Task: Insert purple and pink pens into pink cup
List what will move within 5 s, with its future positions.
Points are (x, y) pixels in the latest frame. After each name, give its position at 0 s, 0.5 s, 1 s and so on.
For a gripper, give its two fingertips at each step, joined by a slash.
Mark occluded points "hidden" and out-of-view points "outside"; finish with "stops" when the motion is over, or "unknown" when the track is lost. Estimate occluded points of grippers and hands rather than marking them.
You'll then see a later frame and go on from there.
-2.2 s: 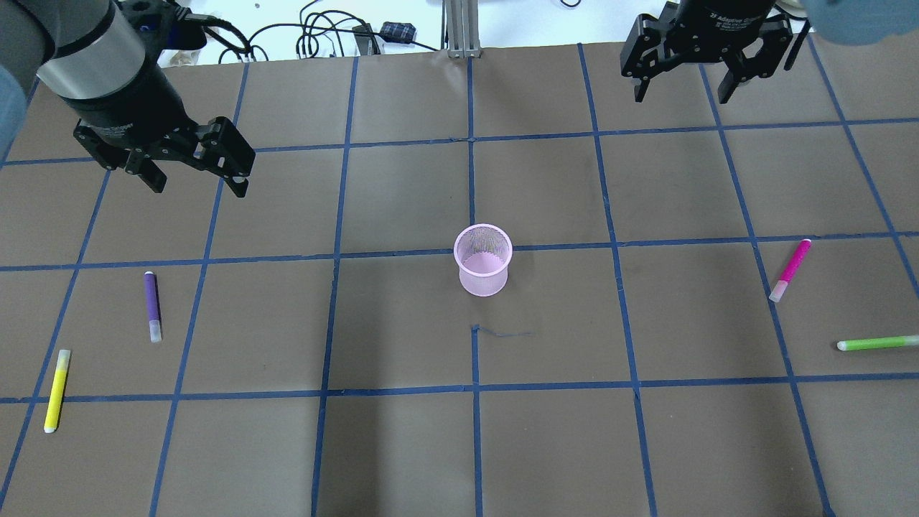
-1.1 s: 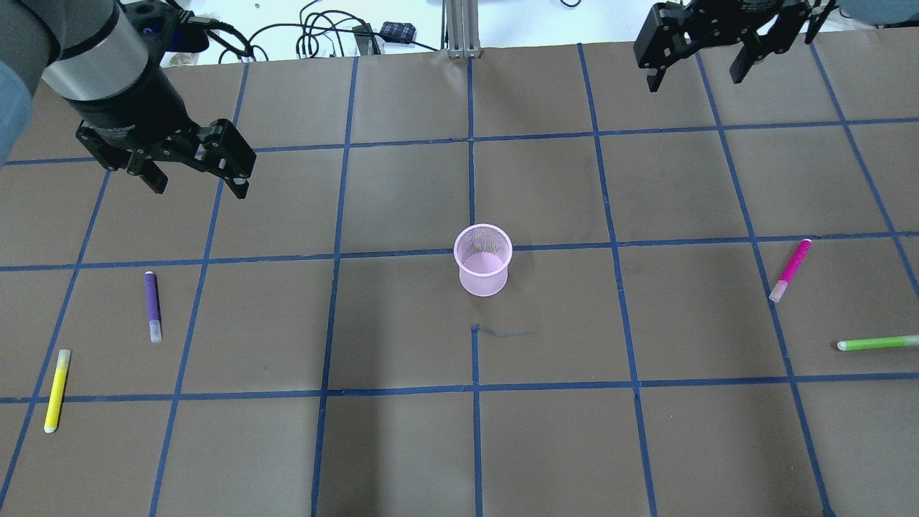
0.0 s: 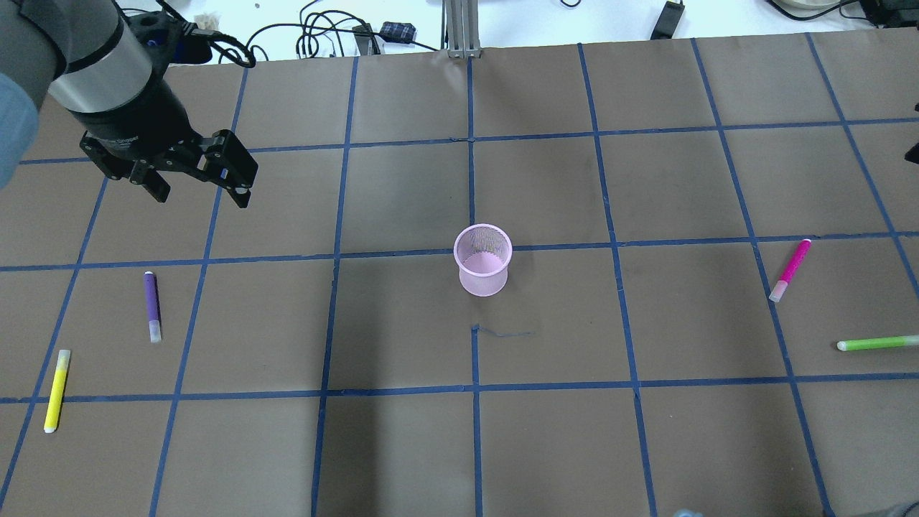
pink pen: (790, 270) (790, 270) (790, 270) (790, 270) (790, 270) (790, 269) (791, 269) (781, 241) (770, 214) (639, 192) (558, 208)
robot's left gripper: (171, 197)/(244, 201) (169, 195)/(243, 199) (134, 192)/(206, 190) (92, 212)/(160, 200) (91, 232)/(153, 217) (89, 254)/(144, 236) (95, 272)/(147, 252) (109, 281)/(159, 262) (115, 286)/(164, 267) (123, 289)/(168, 271) (134, 290)/(167, 277)
robot's right gripper: (917, 162)/outside (913, 196)/(867, 148) (868, 233)/(814, 197) (840, 261)/(790, 229) (823, 266)/(785, 237) (808, 267)/(782, 247) (798, 262)/(790, 256) (817, 232)/(808, 224) (775, 197)/(768, 188) (669, 187)/(664, 178) (584, 201)/(582, 191)

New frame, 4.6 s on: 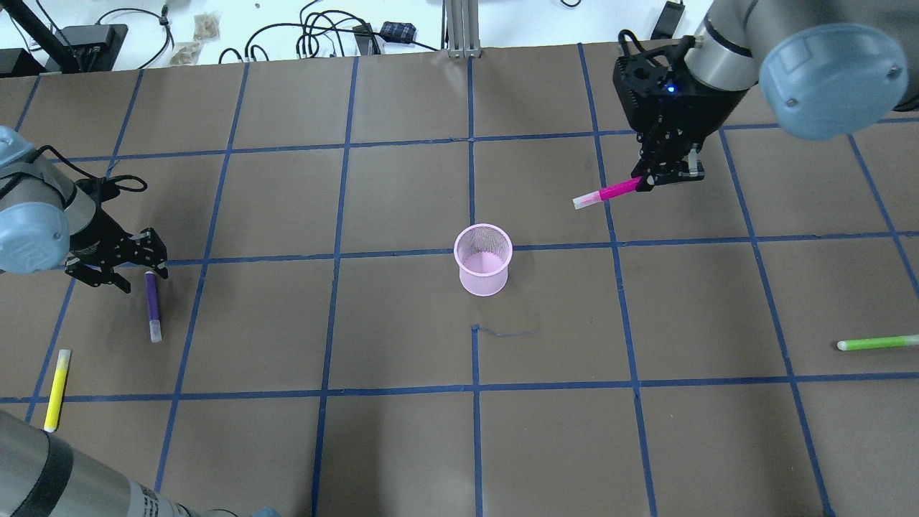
pink pen: (609, 192) (539, 213) hidden hidden hidden (490, 256) stops
purple pen: (152, 306) (152, 306) (155, 306) (151, 299) (135, 253) (175, 207) (244, 174) (340, 170) (393, 187) (441, 207) (465, 234)
robot's left gripper: (128, 289)/(167, 274) (135, 290)/(167, 278) (147, 286)/(159, 282) (141, 270)/(150, 266) (123, 228)/(133, 224) (154, 177)/(163, 174) (227, 143)/(238, 139) (322, 136)/(332, 132) (397, 158)/(407, 154) (430, 179)/(439, 174) (443, 198)/(453, 194)
robot's right gripper: (643, 189)/(639, 179) (567, 208)/(566, 198) (536, 224)/(534, 213) (512, 227)/(510, 217) (506, 235)/(503, 212) (549, 203)/(545, 147) (649, 161)/(654, 101) (644, 138)/(689, 91) (627, 130)/(700, 115) (627, 135)/(703, 132) (628, 131)/(705, 128)

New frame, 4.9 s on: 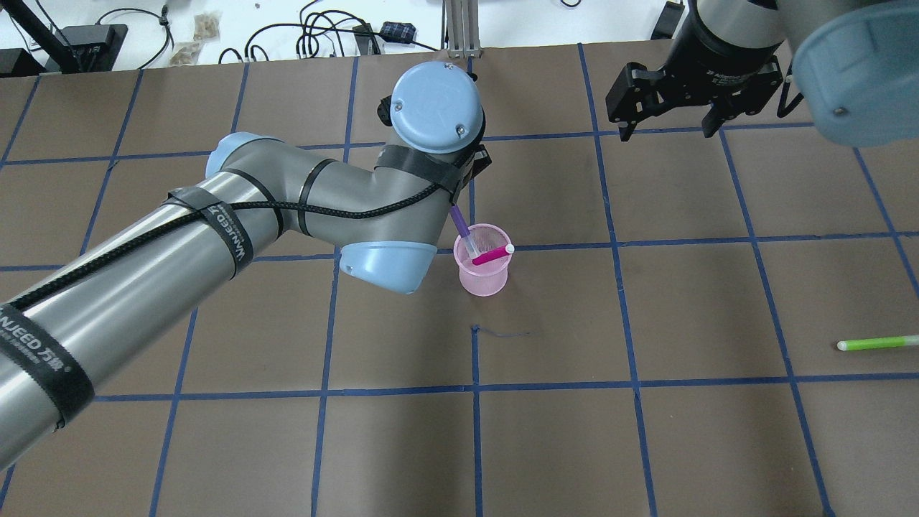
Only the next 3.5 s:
purple pen: (464, 233) (469, 241) (474, 249) stops
robot's left gripper: (441, 195)/(451, 191) (447, 206)/(456, 202) (450, 211)/(459, 206) (445, 214)/(470, 202) (434, 217)/(483, 193) (401, 181)/(455, 165) (314, 165)/(374, 162) (227, 165)/(294, 161)

